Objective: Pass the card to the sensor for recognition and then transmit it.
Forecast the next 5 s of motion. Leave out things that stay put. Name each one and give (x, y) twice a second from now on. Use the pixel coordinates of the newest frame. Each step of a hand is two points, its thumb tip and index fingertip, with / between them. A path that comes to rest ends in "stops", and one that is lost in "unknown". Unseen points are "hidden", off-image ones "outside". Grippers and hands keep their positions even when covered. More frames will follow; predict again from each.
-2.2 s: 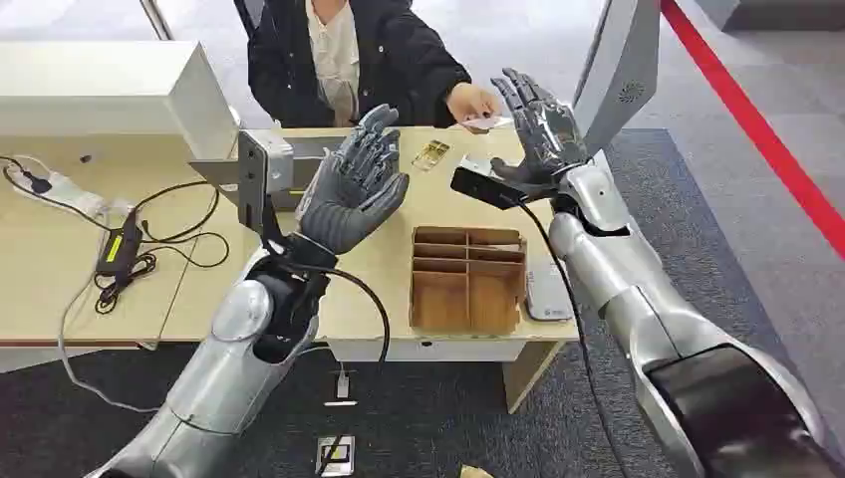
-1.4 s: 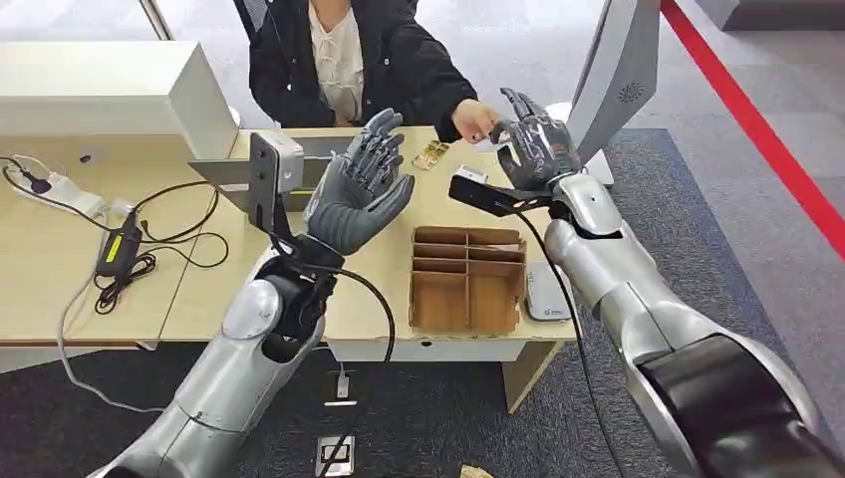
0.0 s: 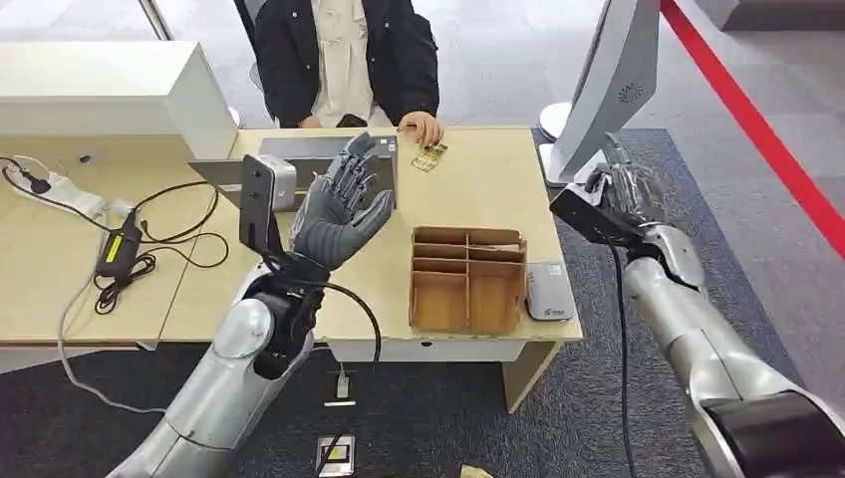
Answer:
white ID card: (595, 189) (610, 238) (581, 261) (571, 277) (583, 295) (591, 306) (595, 289) (599, 257) (602, 191) (581, 135) (551, 110)
left robot hand: (388, 194)/(371, 139) (382, 199)/(366, 143) (388, 203)/(376, 144) (394, 208)/(386, 147) (396, 209)/(386, 148) (393, 214)/(383, 154) (391, 211)/(380, 150) (389, 201)/(376, 141) (403, 198)/(394, 131) (422, 202)/(416, 132) (435, 194)/(430, 124)
right robot hand: (598, 193)/(590, 182) (614, 241)/(604, 230) (587, 262)/(576, 250) (576, 279)/(566, 266) (587, 296)/(578, 284) (595, 307)/(586, 296) (599, 291)/(590, 280) (603, 260)/(594, 250) (608, 194)/(595, 182) (585, 137)/(572, 124) (556, 113)/(542, 101)
human hand on the right: (419, 136)/(429, 144) (407, 142)/(424, 155) (408, 144)/(424, 159) (408, 145)/(425, 160) (410, 146)/(427, 159) (411, 149)/(429, 161) (412, 148)/(427, 159) (413, 143)/(424, 156) (490, 92)/(491, 118) (499, 99)/(511, 128) (511, 105)/(522, 127)

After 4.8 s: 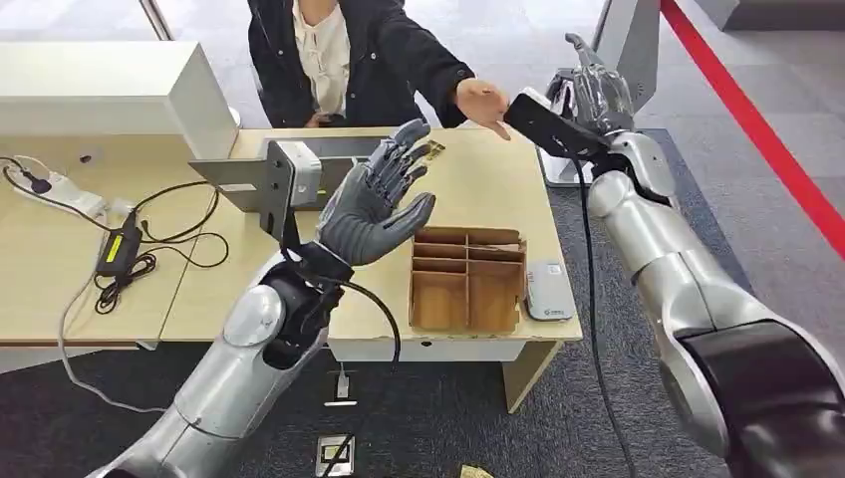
white ID card: (561, 103) (536, 121) (477, 127) (429, 134) (421, 149) stops
left robot hand: (430, 197)/(425, 127) (441, 189)/(437, 120) (438, 184)/(430, 120) (432, 183)/(421, 123) (412, 194)/(399, 135) (396, 199)/(383, 138) (394, 202)/(383, 134) (402, 204)/(392, 138) (403, 199)/(393, 132) (404, 194)/(394, 126) (402, 188)/(392, 122)
right robot hand: (565, 106)/(552, 92) (541, 124)/(528, 115) (535, 120)/(532, 72) (535, 124)/(546, 48) (557, 165)/(603, 96) (563, 206)/(604, 133) (547, 240)/(553, 169) (512, 251)/(517, 189) (497, 252)/(500, 186) (483, 253)/(483, 182) (474, 263)/(470, 193)
human hand on the right: (504, 99)/(519, 125) (520, 114)/(527, 129) (470, 118)/(475, 132) (429, 125)/(434, 137) (420, 141)/(431, 148) (419, 144)/(431, 152) (419, 144)/(432, 152) (419, 144)/(432, 152) (416, 145)/(429, 154) stops
human hand on the left: (325, 119)/(316, 128) (321, 121)/(313, 129) (325, 121)/(320, 129) (331, 121)/(326, 129) (340, 120)/(330, 128) (340, 121)/(334, 129) (339, 121)/(332, 129) (338, 121)/(331, 129) outside outside outside

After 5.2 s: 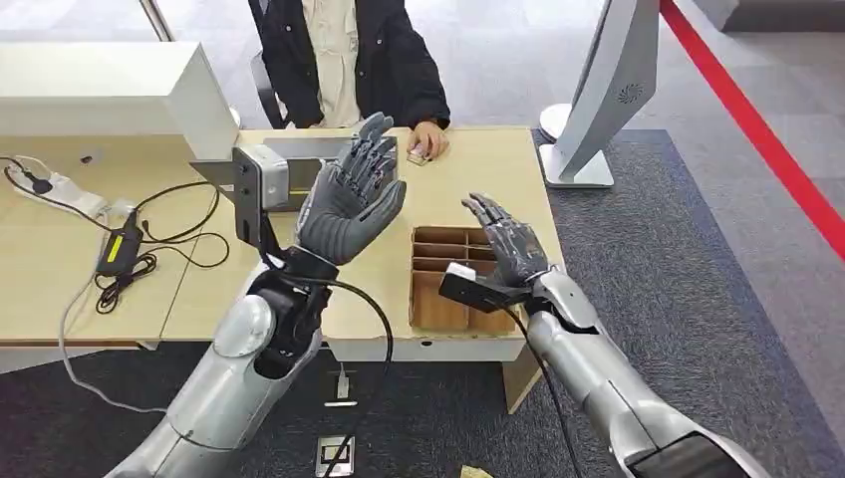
gold key card: hidden hidden hidden hidden hidden hidden (479, 240) (480, 241) (506, 178) (520, 152) (524, 129)
left robot hand: (401, 185)/(389, 120) (408, 185)/(396, 121) (413, 190)/(401, 124) (405, 183)/(401, 128) (395, 172)/(401, 131) (374, 158)/(402, 129) (386, 165)/(403, 128) (408, 188)/(404, 130) (415, 196)/(404, 128) (422, 196)/(414, 121) (440, 191)/(434, 116)
right robot hand: (473, 269)/(465, 201) (476, 268)/(472, 201) (483, 261)/(484, 194) (487, 256)/(489, 191) (490, 254)/(491, 191) (481, 255)/(478, 197) (481, 250)/(475, 221) (484, 246)/(476, 237) (514, 172)/(504, 164) (530, 145)/(519, 135) (533, 125)/(524, 116)
human hand on the right: (411, 145)/(422, 156) (411, 146)/(423, 156) (410, 147)/(423, 158) (410, 147)/(424, 157) (411, 147)/(426, 156) (411, 147)/(426, 157) (411, 147)/(426, 157) (410, 147)/(427, 157) (410, 146)/(430, 157) (478, 89)/(489, 128) (505, 88)/(515, 131)

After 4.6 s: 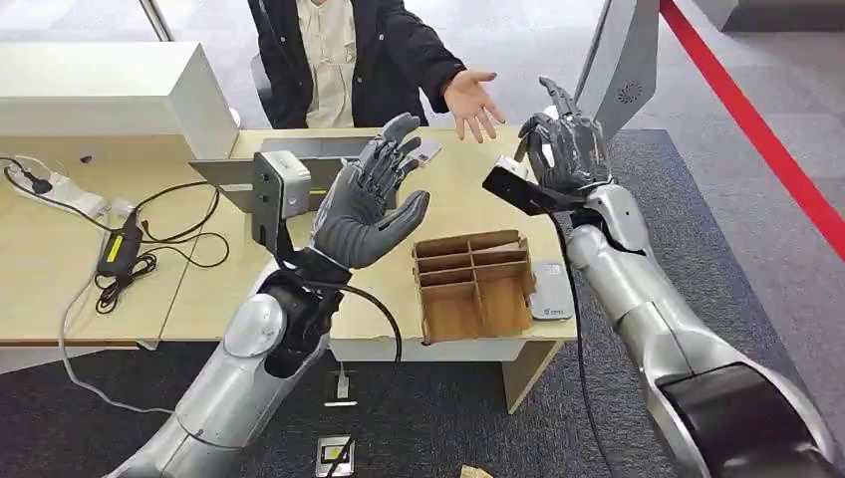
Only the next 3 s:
gold key card: (522, 149) (525, 124) (523, 118) (514, 134) (478, 138) (424, 146) (413, 160)
left robot hand: (424, 195)/(416, 120) (444, 190)/(439, 114) (456, 188)/(453, 114) (444, 177)/(452, 118) (421, 157)/(441, 118) (414, 166)/(418, 123) (417, 188)/(405, 129)
right robot hand: (532, 143)/(522, 132) (534, 121)/(524, 112) (533, 115)/(523, 106) (529, 134)/(517, 103) (528, 136)/(523, 64) (542, 141)/(566, 71) (557, 174)/(611, 132)
human hand on the right: (495, 75)/(503, 120) (507, 91)/(518, 133) (516, 111)/(524, 141) (513, 128)/(513, 140) (476, 128)/(477, 139) (422, 132)/(430, 144) (409, 143)/(422, 152)

